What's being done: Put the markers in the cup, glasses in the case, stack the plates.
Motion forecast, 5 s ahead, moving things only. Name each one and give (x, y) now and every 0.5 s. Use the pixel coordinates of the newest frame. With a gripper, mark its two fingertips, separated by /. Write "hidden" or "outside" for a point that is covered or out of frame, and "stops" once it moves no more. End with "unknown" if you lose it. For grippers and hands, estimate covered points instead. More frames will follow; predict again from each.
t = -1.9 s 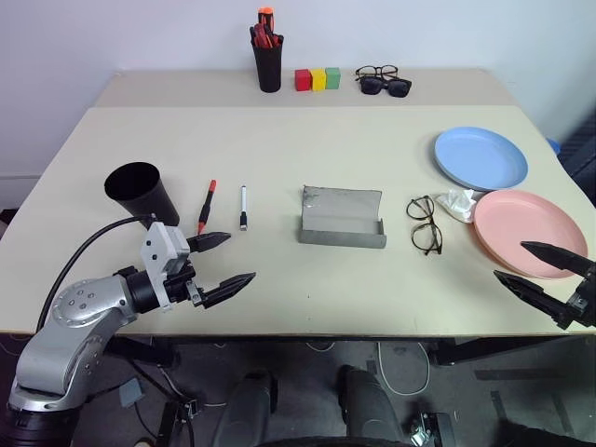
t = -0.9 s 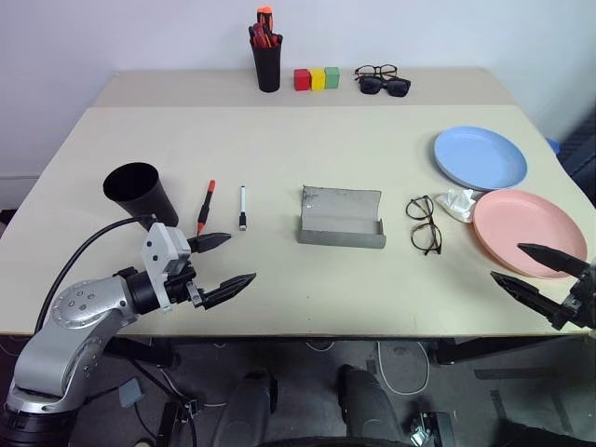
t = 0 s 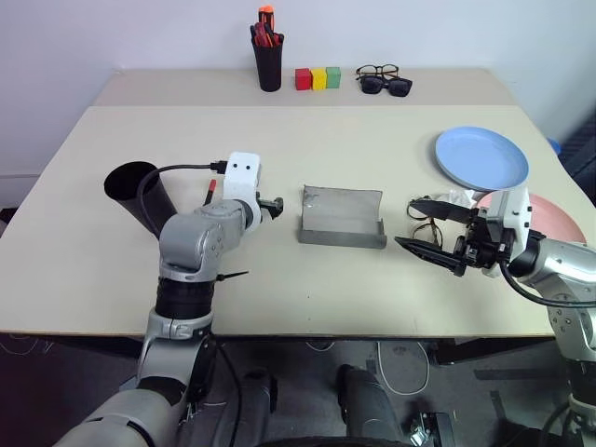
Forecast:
white marker with black cap: hidden (243, 208) hidden (247, 126) (122, 101) hidden hidden hidden hidden hidden hidden
red and black marker: (206, 207) hidden hidden hidden (206, 207) (206, 207) (206, 207) (206, 207) (208, 206) (194, 192) (154, 156)
left gripper: (226, 199)/(277, 205) (215, 205)/(257, 207) (237, 210)/(249, 211) (242, 136)/(250, 137) (120, 112)/(128, 112) (102, 132)/(131, 130) (119, 143)/(161, 143) (154, 175)/(198, 176) (174, 206)/(211, 208) (187, 202)/(197, 203) (151, 173)/(162, 173)
right gripper: (409, 203)/(394, 238) (406, 207)/(392, 241) (414, 212)/(399, 245) (410, 201)/(395, 234) (394, 194)/(380, 225) (392, 194)/(379, 226) (391, 191)/(378, 224) (391, 189)/(377, 222) (395, 192)/(379, 224) (392, 190)/(377, 224) (376, 185)/(365, 221)

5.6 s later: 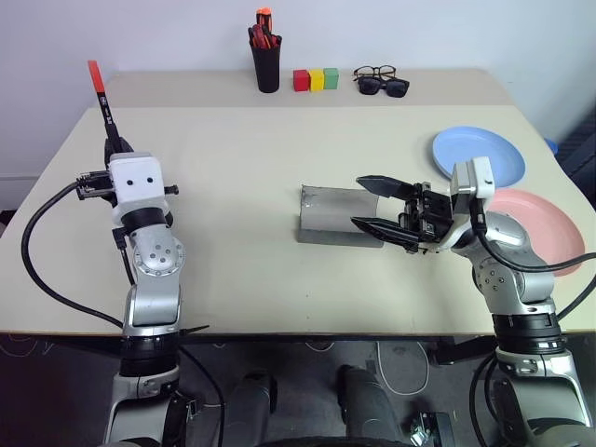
red and black marker: (106, 114) (134, 142) (185, 171) hidden hidden hidden hidden (184, 178) hidden hidden hidden
left gripper: (108, 138)/(119, 137) (91, 148)/(131, 144) (90, 156)/(144, 151) (154, 152)/(199, 133) (174, 192)/(214, 179) (171, 187)/(212, 176) (174, 191)/(209, 181) (187, 186)/(197, 183) (179, 188)/(204, 184) (171, 190)/(212, 185) (170, 195)/(219, 188)
right gripper: (356, 180)/(351, 219) (358, 174)/(351, 213) (361, 172)/(353, 210) (379, 170)/(368, 205) (395, 178)/(380, 210) (403, 179)/(386, 210) (416, 180)/(396, 210) (419, 182)/(398, 210) stops

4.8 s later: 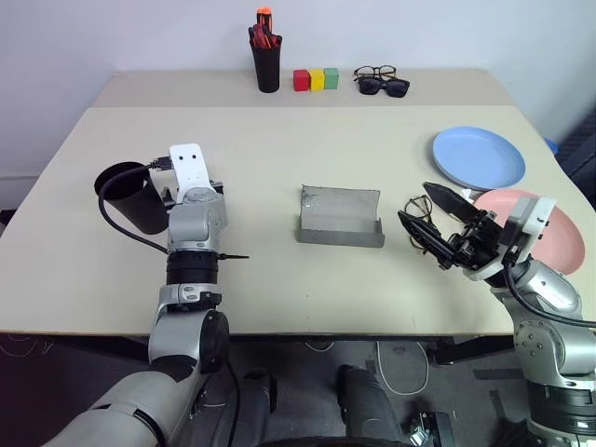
left gripper: (167, 191)/(216, 185) (174, 192)/(221, 184) (180, 188)/(225, 177) (176, 189)/(223, 175) (173, 189)/(221, 174) (179, 185)/(225, 171) (176, 189)/(223, 173) (177, 193)/(219, 178) (183, 190)/(211, 180) (189, 187)/(203, 183) (188, 187)/(196, 184)

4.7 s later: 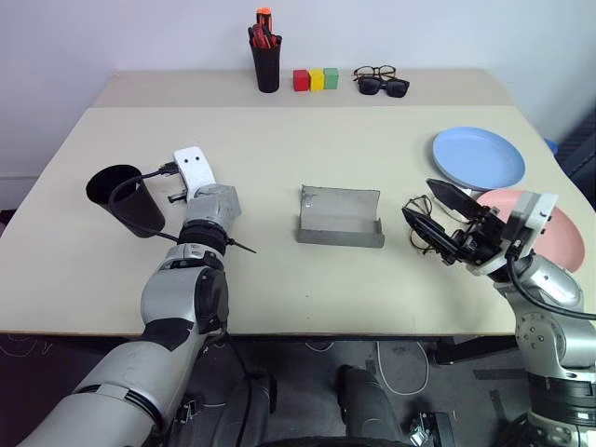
red and black marker: hidden (182, 176) (211, 193) (249, 221) (250, 232) (250, 232) (253, 231) (258, 235) (264, 222) (266, 184) (96, 56)
left gripper: (191, 186)/(199, 183) (185, 187)/(194, 184) (205, 207)/(212, 207) (231, 238)/(237, 243) (204, 251)/(236, 267) (237, 215)/(274, 230) (240, 213)/(273, 227) (249, 224)/(266, 232) (261, 215)/(270, 218) (264, 170)/(274, 171) (91, 51)/(101, 50)
right gripper: (426, 180)/(402, 208) (429, 181)/(404, 208) (431, 188)/(407, 215) (435, 195)/(411, 222) (432, 197)/(410, 224) (442, 189)/(419, 218) (442, 197)/(418, 224) (448, 196)/(422, 223) (447, 209)/(426, 240) (436, 239)/(429, 278) (399, 219)/(396, 255)

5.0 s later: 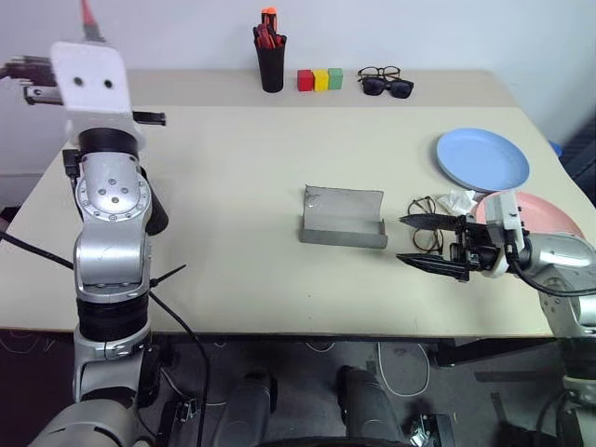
red and black marker: (96, 56) (71, 132) (89, 149) hidden hidden (124, 216) stops
black cup: (126, 200) (126, 200) (126, 200) (126, 200) (126, 200) (126, 200) (126, 200) (138, 198) stops
left gripper: (91, 51)/(101, 50) (61, 115)/(72, 112) (85, 129)/(97, 127) (74, 141)/(125, 136) (74, 133)/(127, 121) (5, 182)/(49, 163) (45, 197)/(89, 201) (93, 190)/(125, 226) (92, 195)/(123, 231) (93, 196)/(126, 230) (85, 205)/(125, 236)
right gripper: (399, 219)/(396, 255) (382, 211)/(380, 248) (376, 200)/(373, 237) (382, 201)/(377, 236) (394, 206)/(386, 239) (390, 201)/(381, 235) (386, 201)/(376, 234) (388, 208)/(378, 239) (388, 211)/(378, 242) stops

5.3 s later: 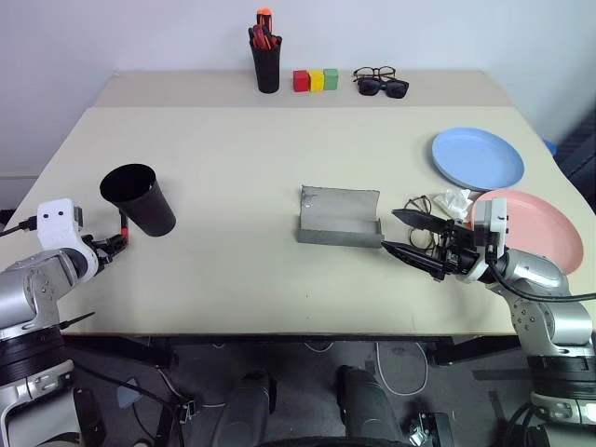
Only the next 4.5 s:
red and black marker: (124, 216) (126, 216) (121, 218) (131, 240) (144, 267) (199, 256) (223, 247) (223, 247) (223, 248) (211, 165)
left gripper: (80, 210)/(125, 239) (93, 210)/(130, 240) (109, 229)/(125, 237) (118, 260)/(127, 263) (125, 292)/(133, 297) (174, 269)/(184, 279) (198, 234)/(213, 256) (212, 223)/(235, 248) (225, 230)/(242, 243) (209, 151)/(220, 156)
right gripper: (392, 211)/(381, 242) (393, 210)/(382, 240) (389, 230)/(386, 268) (375, 239)/(376, 279) (357, 242)/(362, 284) (361, 240)/(363, 280) (369, 235)/(367, 275) (378, 236)/(373, 275) (384, 240)/(376, 278) (382, 218)/(371, 255)

